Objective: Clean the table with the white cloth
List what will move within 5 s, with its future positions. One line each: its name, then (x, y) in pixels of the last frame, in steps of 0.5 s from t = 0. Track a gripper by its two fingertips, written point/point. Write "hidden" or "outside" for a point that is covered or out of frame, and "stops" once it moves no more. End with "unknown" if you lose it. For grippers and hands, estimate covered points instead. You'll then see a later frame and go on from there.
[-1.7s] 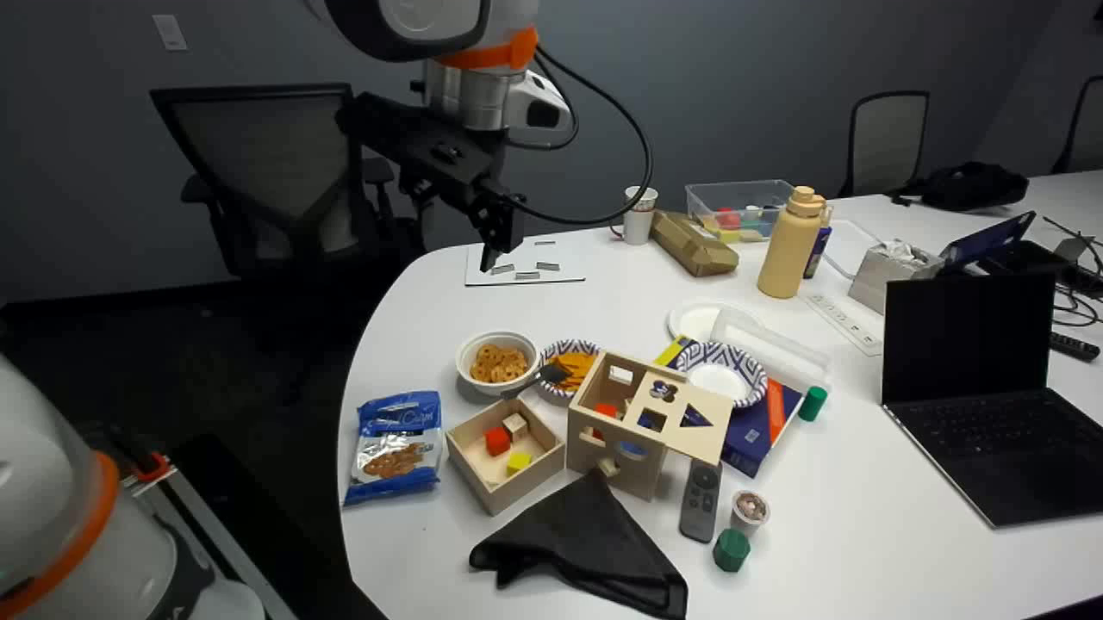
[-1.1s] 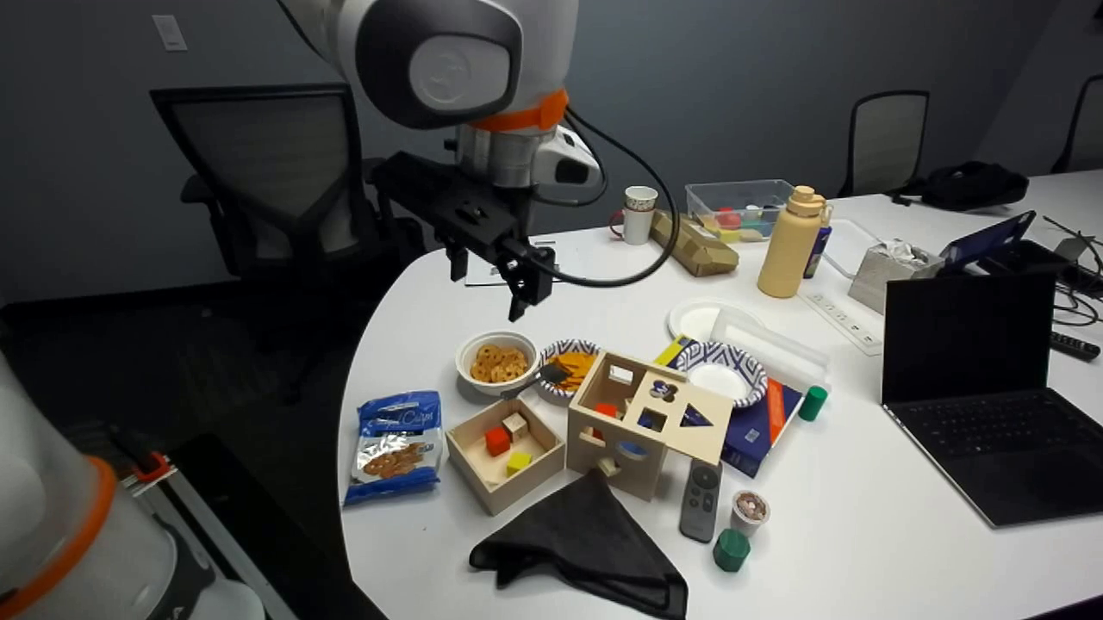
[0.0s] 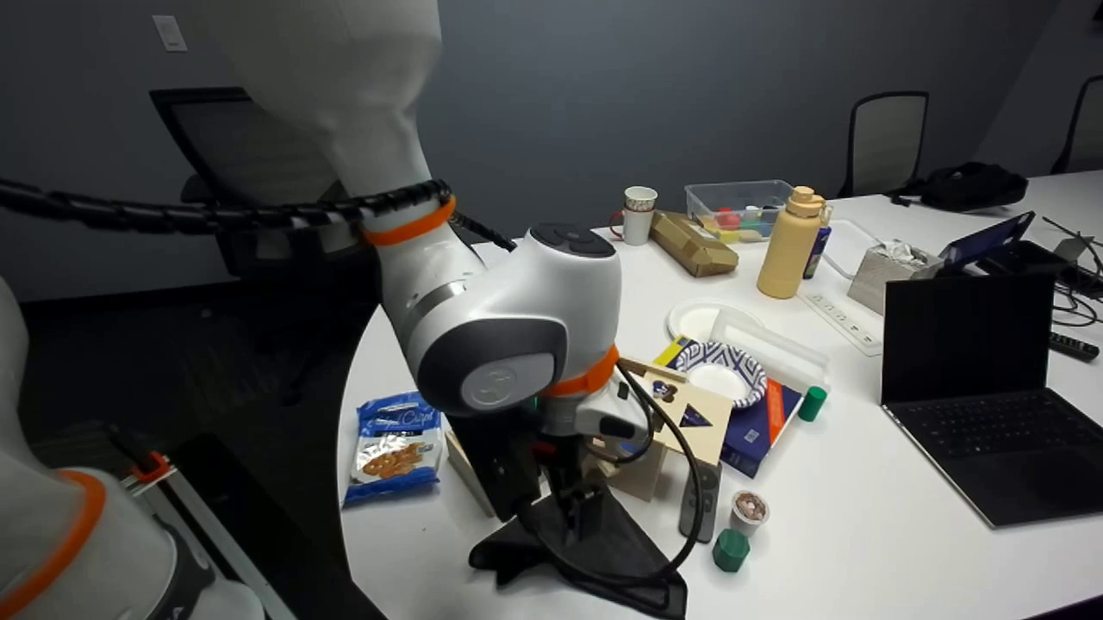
black cloth: (586, 548) (586, 548) (586, 548) (586, 548) (589, 558) (596, 593) (564, 598) (543, 583) (571, 595) (582, 591) (560, 555)
gripper: (569, 536)/(532, 479) (554, 543)/(523, 483) (568, 563)/(536, 502) (565, 569)/(540, 521) (563, 557)/(555, 543) (585, 609)/(581, 601) outside/(529, 618) (515, 554)/(511, 548) (564, 573)/(561, 566) (548, 609)/(545, 601) (504, 544)/(500, 538)

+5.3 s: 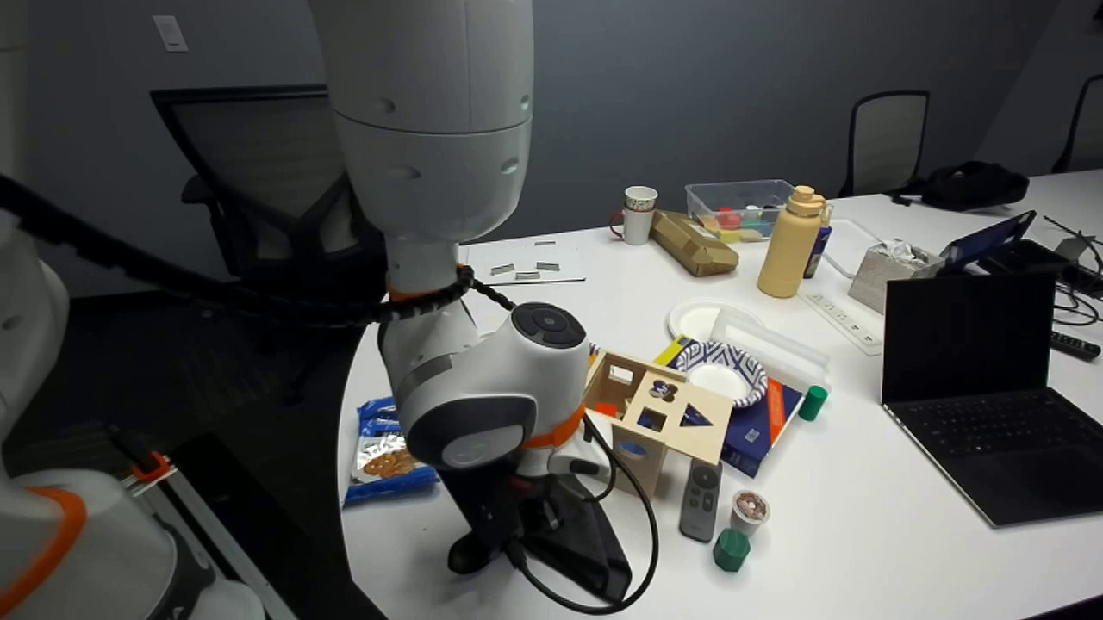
black cloth: (548, 536) (602, 570) (578, 602) (548, 564) (580, 580) (580, 605) (547, 589) (577, 557) (607, 574) (595, 593) (572, 567)
gripper: (521, 527)/(517, 521) (575, 563)/(570, 557) (557, 614)/(553, 607) (519, 556)/(514, 549) (560, 550)/(555, 544) (565, 617)/(560, 609) (516, 582)/(511, 576) (543, 552)/(538, 547) (579, 578)/(574, 572) (564, 611)/(559, 604) (546, 556)/(541, 549)

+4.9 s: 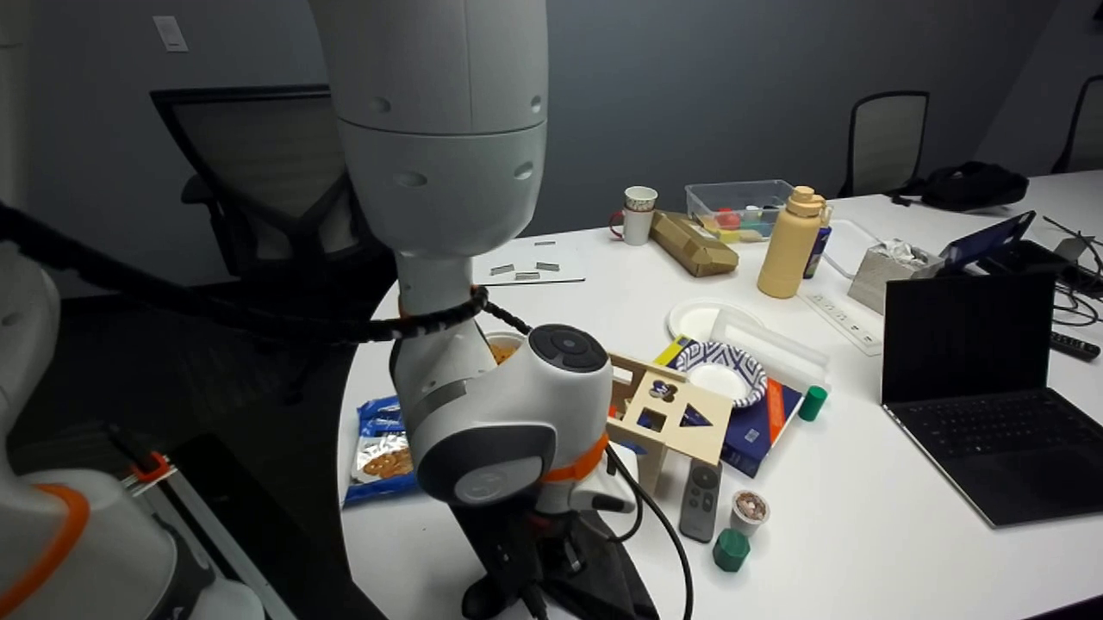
black cloth: (567, 572) (586, 556) (556, 514) (523, 471) (471, 425) (389, 393) (384, 401) (388, 419) (396, 439) (399, 436) (404, 432)
gripper: (541, 568)/(537, 561) (562, 547)/(558, 540) (572, 516)/(568, 510) (550, 466)/(545, 460) (459, 404)/(453, 400) (360, 370)/(354, 366) (355, 370)/(350, 366) (378, 413)/(373, 409) (391, 429)/(386, 425) (393, 428)/(388, 424) (400, 423)/(393, 418)

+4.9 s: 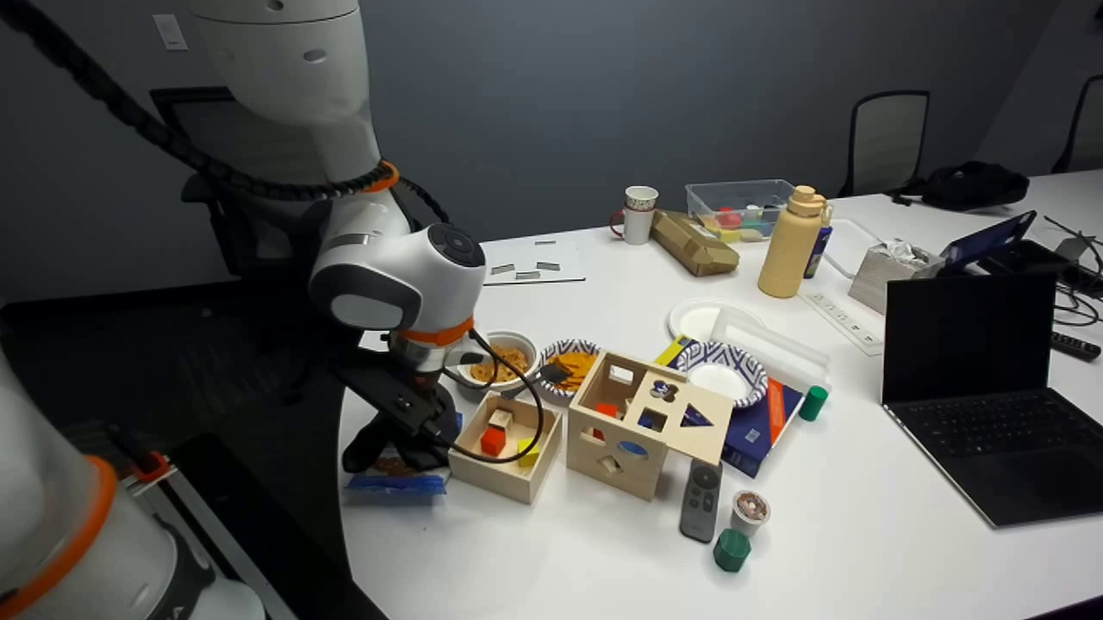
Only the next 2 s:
gripper: (397, 423)/(392, 419) (427, 425)/(397, 405) (432, 420)/(385, 392) (463, 393)/(416, 369) (510, 391)/(464, 368)

